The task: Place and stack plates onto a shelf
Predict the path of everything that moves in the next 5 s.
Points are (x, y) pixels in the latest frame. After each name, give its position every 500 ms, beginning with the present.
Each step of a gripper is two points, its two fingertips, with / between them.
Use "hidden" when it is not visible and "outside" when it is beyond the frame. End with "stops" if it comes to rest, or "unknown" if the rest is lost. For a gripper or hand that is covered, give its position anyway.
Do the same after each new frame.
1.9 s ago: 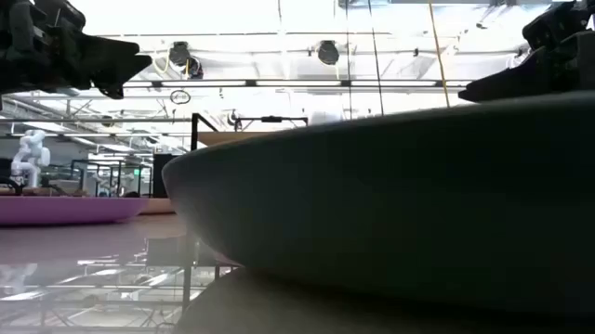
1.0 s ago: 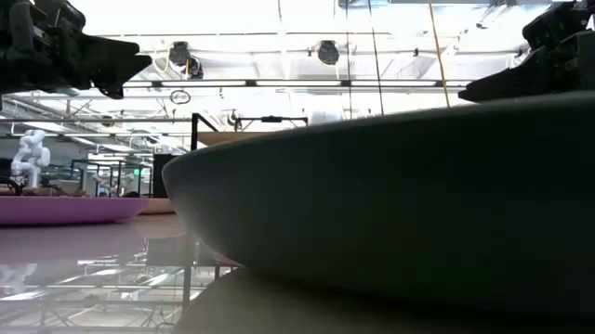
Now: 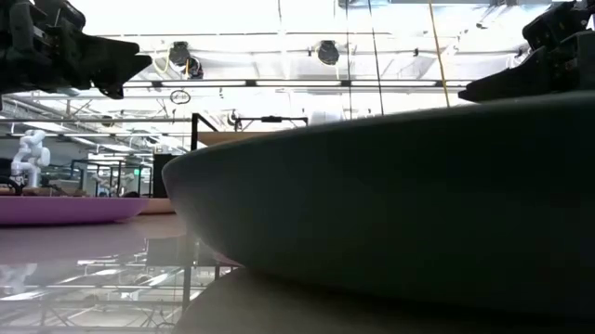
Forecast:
robot's right gripper: (469, 104)/(460, 108) (469, 104)/(460, 108) (469, 104)/(460, 108) (469, 104)/(460, 108) (469, 104)/(460, 108) (469, 106)/(460, 106) (469, 105)/(460, 105) outside (419, 24)/(417, 31) (345, 22)/(346, 29) (306, 12)/(303, 31)

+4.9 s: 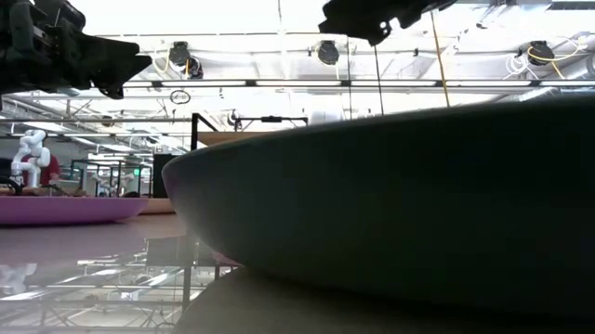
robot's right gripper: (315, 20)/(312, 35) (291, 52)/(292, 65) (321, 111)/(320, 115) (379, 164)/(366, 162) (384, 187)/(371, 177) (358, 153)/(346, 143) (316, 143)/(306, 133) (371, 194)/(351, 183) (396, 232)/(374, 217) (379, 222)/(377, 221) (317, 86)/(317, 85)

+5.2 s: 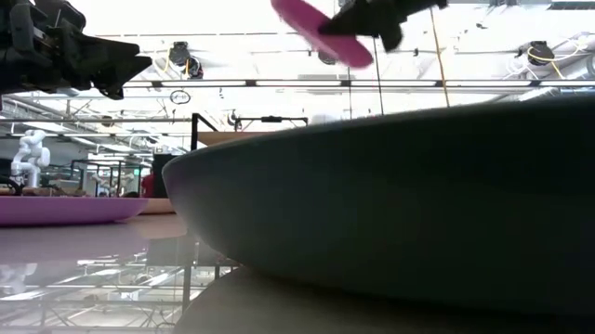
pink plate: (322, 30) (327, 65) (332, 99) (336, 125) (340, 128) stops
robot's left gripper: (152, 62)/(139, 51) (152, 62)/(139, 52) (152, 62)/(139, 52) (152, 62)/(139, 52) (152, 62)/(139, 52) (152, 62)/(139, 52) (152, 62)/(139, 52) (152, 62)/(139, 52) (152, 62)/(139, 51) (154, 63)/(143, 47) (145, 26)/(132, 6)
robot's right gripper: (318, 35)/(318, 35) (325, 33)/(325, 33) (334, 102)/(334, 102) (348, 134)/(348, 134) (351, 134)/(351, 134) (348, 123)/(348, 122) (334, 88)/(336, 86) outside outside outside (369, 10)/(367, 19)

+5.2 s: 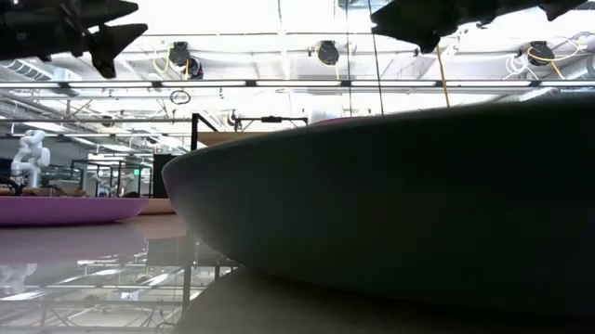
peach plate: (128, 206) (128, 206) (128, 206) (128, 206) (128, 205) (123, 196) (146, 140) (199, 60) (276, 34) (334, 57) (352, 93)
robot's left gripper: (149, 29)/(140, 11) (146, 104)/(148, 99) (141, 166)/(144, 171) (141, 186)/(144, 193) (134, 200)/(136, 208) (130, 201)/(130, 202) (144, 139)/(145, 139) (200, 41)/(200, 40) (278, 20)/(278, 20) (334, 54)/(334, 54) (339, 87)/(339, 87)
robot's right gripper: (368, 21)/(368, 31) (365, 5)/(365, 14) (365, 5)/(365, 14) (365, 5)/(365, 15) (365, 8)/(365, 17) (366, 11)/(366, 20) (366, 13)/(366, 21) (365, 8)/(365, 17) outside outside outside

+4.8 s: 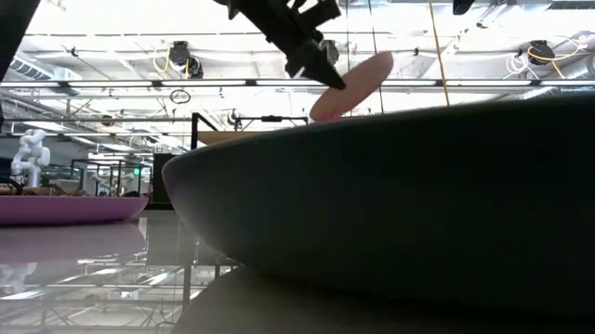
peach plate: (351, 87) (352, 104) (349, 124) (349, 124) (349, 124) (349, 124) (349, 124) (349, 124) (348, 124) (345, 124) (343, 124)
robot's left gripper: (341, 85)/(341, 86) (337, 86)/(337, 89) (327, 67)/(329, 73) outside outside (200, 2)/outside (200, 13)/(199, 1) stops
robot's right gripper: outside outside outside outside outside outside (448, 67)/(445, 71) (473, 156)/(475, 154) (468, 188)/(471, 185) (470, 205)/(472, 201) (469, 205)/(470, 202)

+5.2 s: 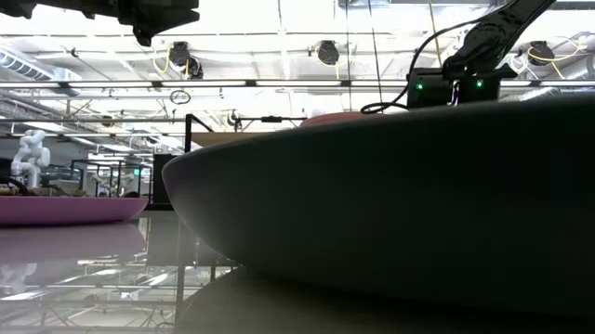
robot's right gripper: (470, 204)/(470, 203) (479, 190)/(479, 190) (466, 141)/(466, 141) (451, 114)/(451, 114) (467, 138)/(467, 141) (465, 174)/(469, 175) (466, 197)/(471, 192) (468, 215)/(472, 207) (473, 209)/(473, 208) (445, 146)/(445, 146) (424, 79)/(424, 79)

